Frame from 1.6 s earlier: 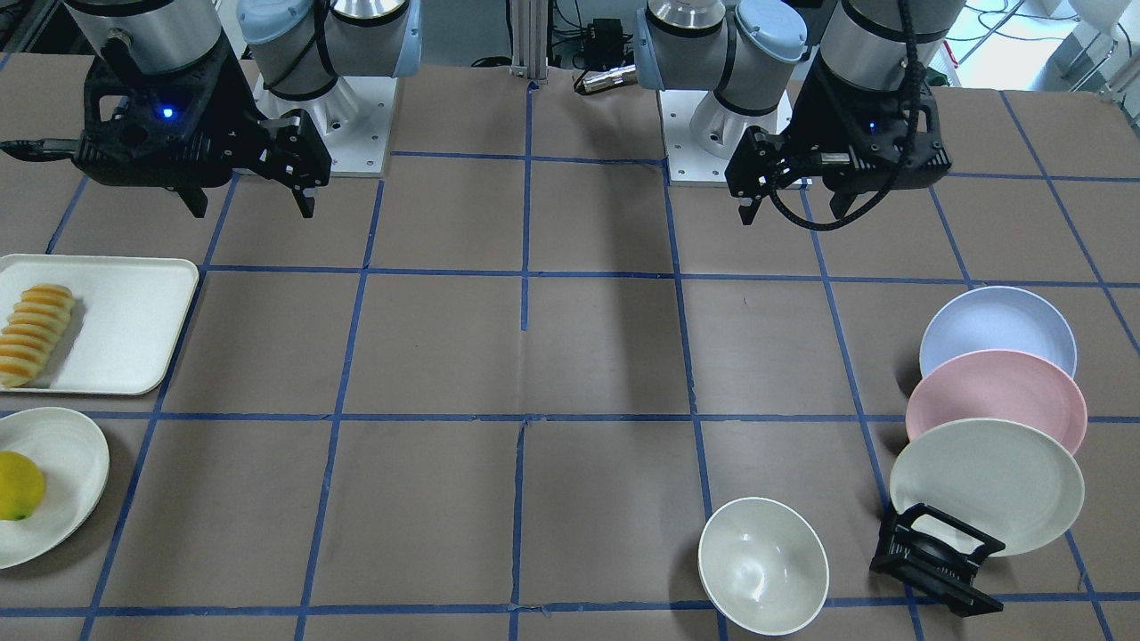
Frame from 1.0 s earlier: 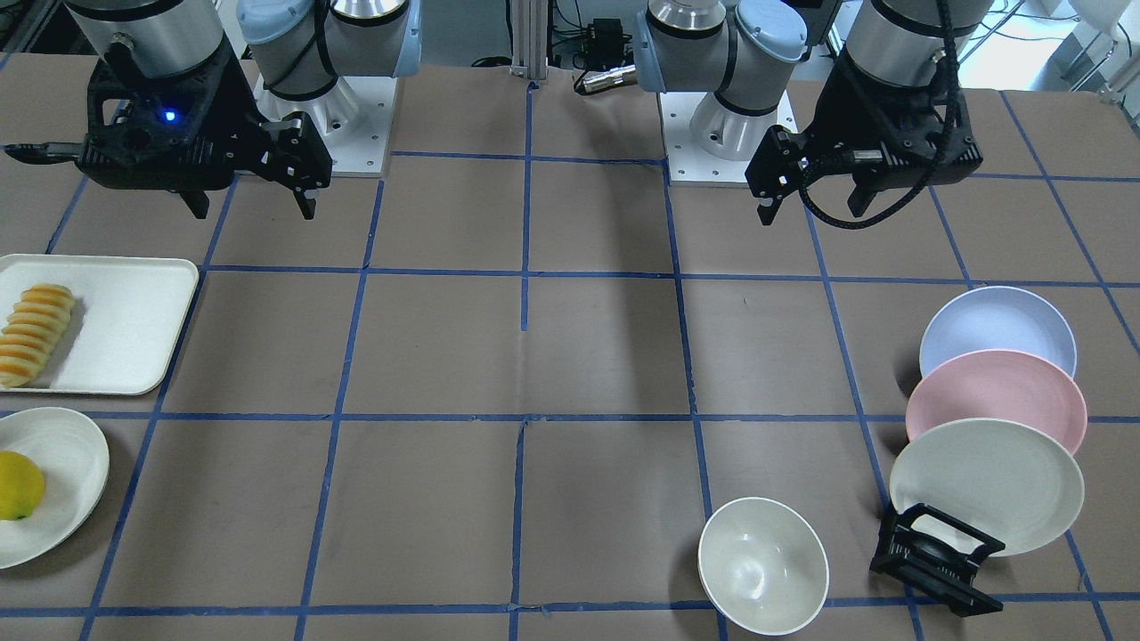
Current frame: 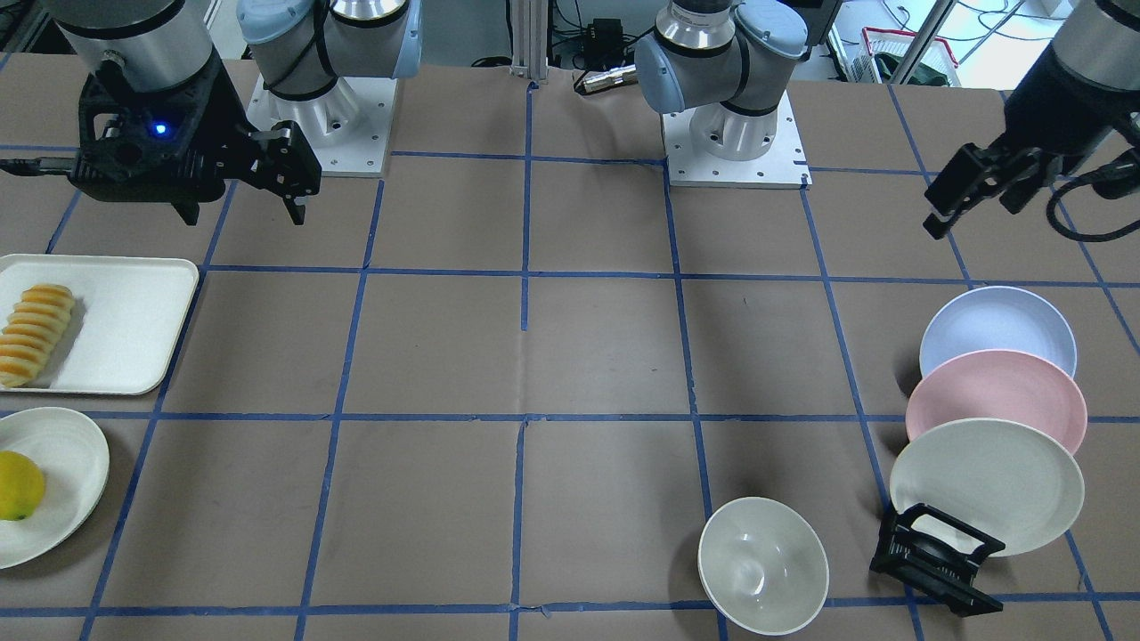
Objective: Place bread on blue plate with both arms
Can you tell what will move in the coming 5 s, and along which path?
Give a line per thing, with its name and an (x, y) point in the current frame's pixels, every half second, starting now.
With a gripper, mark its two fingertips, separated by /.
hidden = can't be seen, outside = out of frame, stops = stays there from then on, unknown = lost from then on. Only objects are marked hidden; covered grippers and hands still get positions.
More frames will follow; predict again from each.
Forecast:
striped bread loaf: (34, 335) (34, 335) (34, 335) (34, 335) (34, 335) (34, 334) (33, 334) (32, 333) (22, 315) (41, 300) (84, 286)
blue plate: (997, 340) (997, 340) (997, 340) (997, 340) (997, 340) (997, 339) (996, 336) (994, 333) (1006, 332) (1009, 302) (999, 254)
robot's left gripper: (999, 210)/(928, 234) (1092, 207)/(1032, 234) outside/(1092, 245) (1135, 261)/(1090, 284) (1111, 297)/(1069, 320) (1080, 310)/(1042, 331) (1068, 314)/(1034, 333) (1052, 318)/(1049, 320) (1063, 317)/(1063, 317) (1084, 295)/(1084, 295) (1065, 230)/(1065, 230)
robot's right gripper: (295, 219)/(199, 220) (184, 242)/(91, 247) (68, 269)/outside (45, 284)/outside (13, 324)/outside (38, 326)/outside (60, 326)/outside (52, 339)/(3, 338) (27, 323)/(17, 322) (38, 303)/(29, 303) (91, 292)/(82, 293)

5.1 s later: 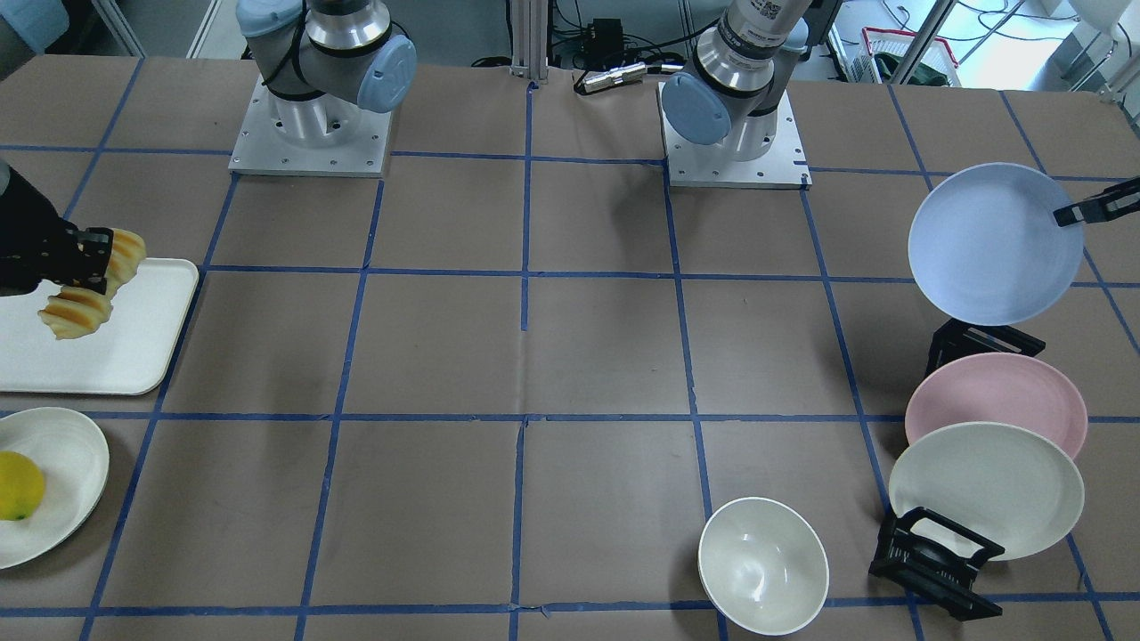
striped bread loaf: (94, 283) (158, 286) (195, 288) (212, 288) (229, 288) (254, 288) (290, 300) (343, 327) (430, 377) (484, 409) (506, 423)
blue plate: (996, 244) (898, 292) (764, 351) (634, 396) (558, 412) (522, 418) (504, 421) stops
robot's left gripper: (1061, 222)/(1061, 222) (993, 251)/(993, 251) (827, 343)/(827, 343) (666, 394)/(666, 394) (599, 400)/(599, 400) (576, 410)/(576, 410) (573, 417)/(571, 417) (637, 427)/(585, 427) (767, 399)/(694, 406) (861, 286)/(782, 296) (857, 242)/(777, 251)
robot's right gripper: (102, 291)/(92, 292) (171, 293)/(162, 294) (207, 292)/(198, 294) (222, 292)/(213, 293) (233, 292)/(223, 293) (257, 291)/(248, 293) (294, 295)/(285, 296) (366, 329)/(357, 330) (461, 375)/(453, 376) (483, 403)/(475, 404) (508, 396)/(474, 405)

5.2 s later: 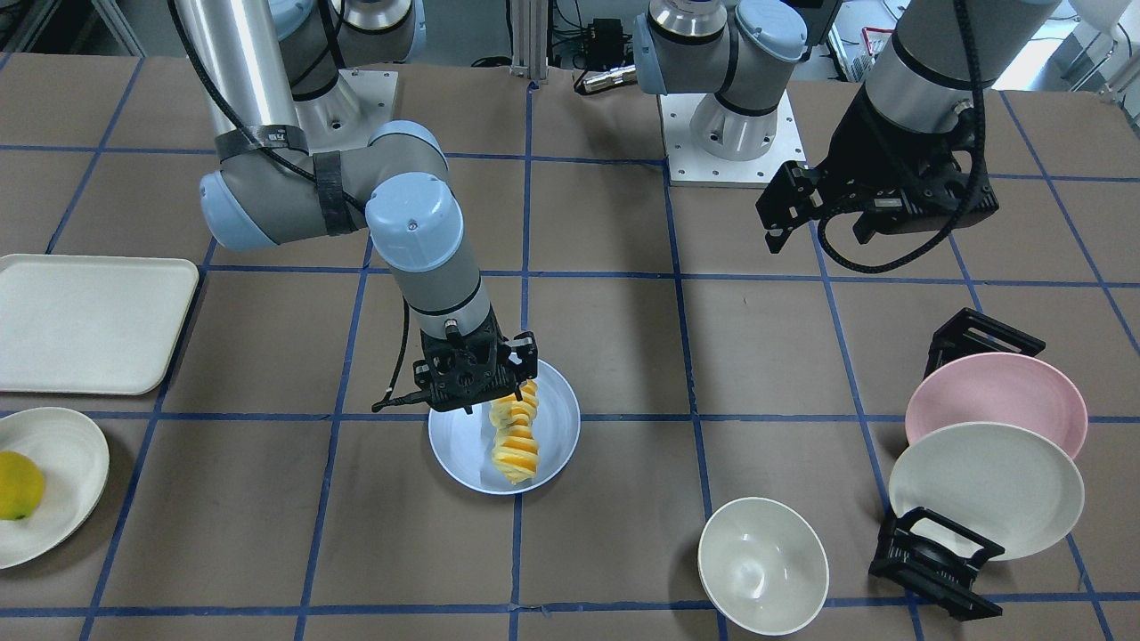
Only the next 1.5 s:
robot's right gripper: (519, 388)/(463, 403) (479, 335)/(405, 357) (360, 273)/(277, 283) (335, 243)/(241, 253)

